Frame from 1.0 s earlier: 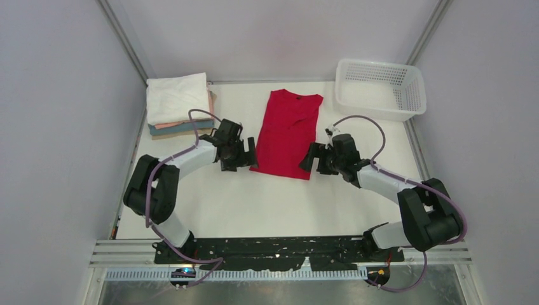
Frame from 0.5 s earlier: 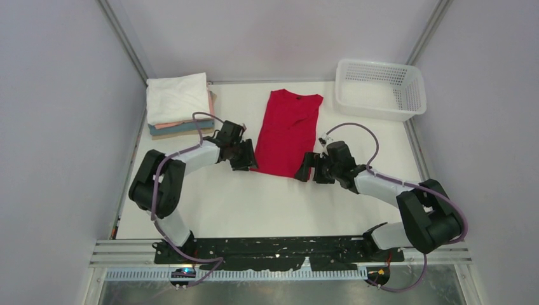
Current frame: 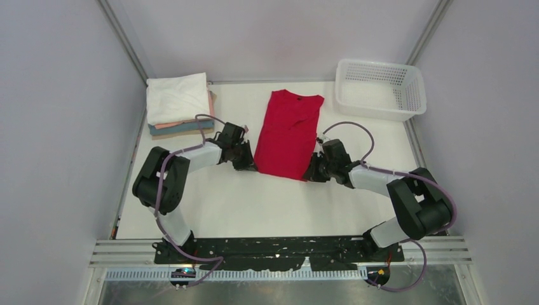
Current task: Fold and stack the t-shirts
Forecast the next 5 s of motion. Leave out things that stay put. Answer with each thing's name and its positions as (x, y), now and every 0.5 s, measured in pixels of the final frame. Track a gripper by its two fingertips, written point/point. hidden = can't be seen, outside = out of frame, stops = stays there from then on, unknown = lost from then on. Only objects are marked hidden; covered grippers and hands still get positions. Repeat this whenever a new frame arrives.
red t-shirt: (288, 136) (285, 156) (285, 179) (285, 173) (288, 168) (290, 165) (291, 165) (291, 165) (292, 163) (294, 166) (296, 168)
robot's left gripper: (258, 169)/(258, 169) (249, 190)/(249, 190) (239, 187)/(239, 187) (249, 157)/(249, 157) (264, 136)/(264, 136) (274, 132)/(274, 132) (264, 129)/(283, 126) (271, 162)/(289, 160) (270, 174)/(288, 171) (264, 179)/(285, 177) (263, 169)/(277, 165)
robot's right gripper: (303, 177)/(304, 177) (305, 195)/(305, 195) (302, 212)/(302, 212) (308, 187)/(308, 187) (317, 165)/(317, 166) (320, 157)/(320, 157) (323, 134)/(336, 143) (303, 140)/(315, 146) (302, 140)/(316, 147) (308, 128)/(326, 131) (321, 149)/(339, 152)

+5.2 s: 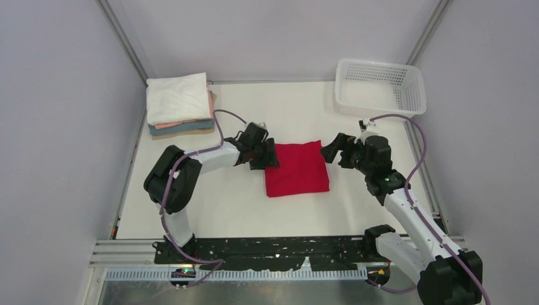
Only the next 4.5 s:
red t-shirt: (296, 169) (303, 169) (270, 141) (215, 87) (205, 77) (195, 82) (187, 92) (180, 97) stops
robot's left gripper: (268, 168)/(279, 165) (285, 165)/(285, 165) (257, 126)/(257, 126) (214, 79)/(214, 79) (195, 67)/(195, 67) (185, 68)/(185, 68) (169, 82)/(169, 82) (145, 90)/(166, 88) (155, 108)/(177, 96) (209, 165)/(232, 162)
robot's right gripper: (322, 150)/(341, 153) (326, 158)/(346, 161) (329, 159)/(349, 161) (332, 158)/(354, 161) (334, 158)/(355, 162) (334, 158)/(355, 162) (334, 159)/(355, 162) (335, 159)/(357, 163) (339, 156)/(360, 162) (342, 158)/(363, 163)

